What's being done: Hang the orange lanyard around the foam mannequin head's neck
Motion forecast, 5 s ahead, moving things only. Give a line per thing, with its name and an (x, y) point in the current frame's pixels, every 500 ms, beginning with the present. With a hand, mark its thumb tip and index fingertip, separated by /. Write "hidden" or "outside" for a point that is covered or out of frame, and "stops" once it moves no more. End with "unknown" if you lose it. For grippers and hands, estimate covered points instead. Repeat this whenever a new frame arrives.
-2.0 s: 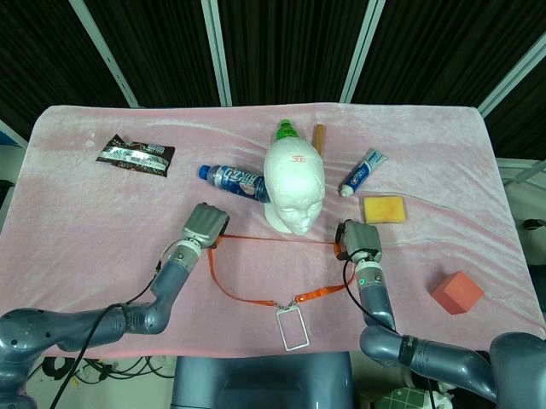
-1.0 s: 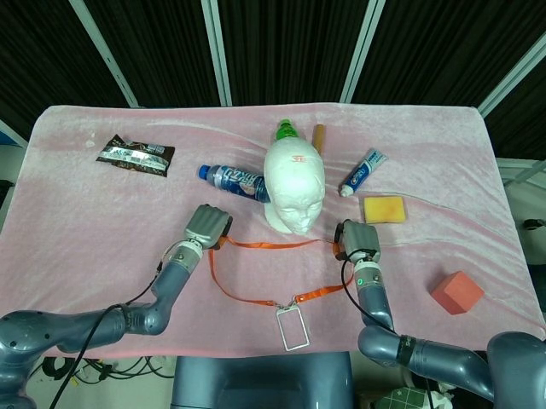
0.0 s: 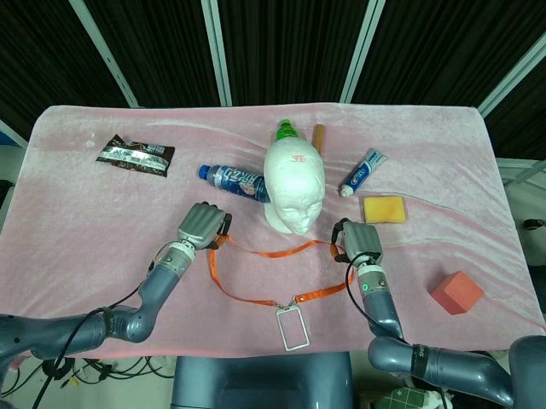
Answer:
orange lanyard with badge holder: (282, 286) (282, 286) (287, 276) (296, 244) (298, 219) (295, 199) (294, 188) (290, 184) (284, 177) (285, 177) (288, 190)
left robot hand: (225, 236)/(225, 233) (226, 235)/(225, 232) (230, 225)/(229, 222) (232, 204)/(230, 200) (233, 186)/(230, 181) (221, 169)/(218, 166) (219, 162)/(215, 160) (219, 155)/(216, 155) (215, 148)/(211, 148) (217, 149)/(213, 150) (226, 160)/(220, 154)
right robot hand: (333, 245)/(334, 242) (340, 246)/(340, 243) (348, 230)/(349, 226) (358, 199)/(359, 196) (359, 178)/(359, 175) (364, 160)/(366, 156) (364, 146)/(366, 142) (349, 135)/(351, 132) (344, 129)/(345, 127) (345, 129)/(347, 126) (344, 138)/(347, 126)

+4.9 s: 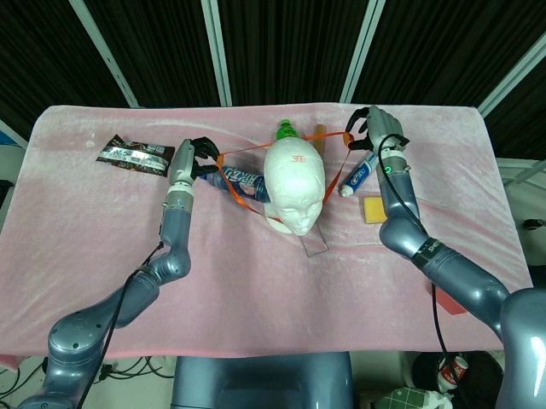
orange lanyard with badge holder: (287, 187) (291, 202) (288, 200) (288, 200) (288, 200) (288, 200) (288, 200) (288, 200) (288, 202) (289, 206) (291, 216)
left robot hand: (222, 156)/(218, 158) (244, 175)/(229, 139) (238, 171)/(229, 126) (204, 182)/(201, 130) (115, 255)/(111, 200) (90, 287)/(84, 233) (89, 291)/(84, 240) (85, 287)/(78, 236) stops
right robot hand: (346, 134)/(347, 130) (339, 153)/(347, 111) (356, 147)/(370, 108) (417, 176)/(426, 131) (424, 247)/(419, 217) (381, 281)/(373, 256) (349, 273)/(340, 251) (330, 266)/(323, 245) (330, 270)/(323, 251) (328, 276)/(322, 259) (325, 289)/(319, 273)

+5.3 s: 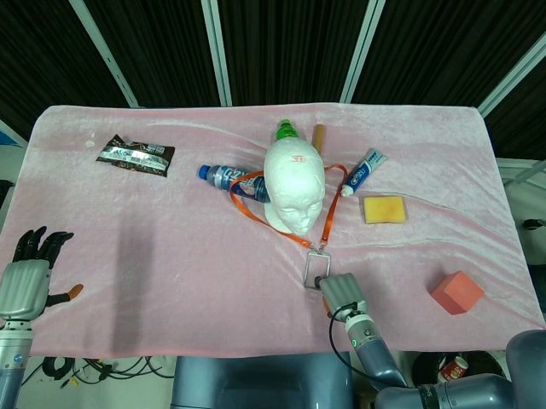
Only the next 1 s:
orange lanyard with badge holder: (292, 222) (292, 235) (292, 237)
right robot hand: (324, 298)/(317, 281) (322, 309)/(311, 284) (345, 290)/(336, 247)

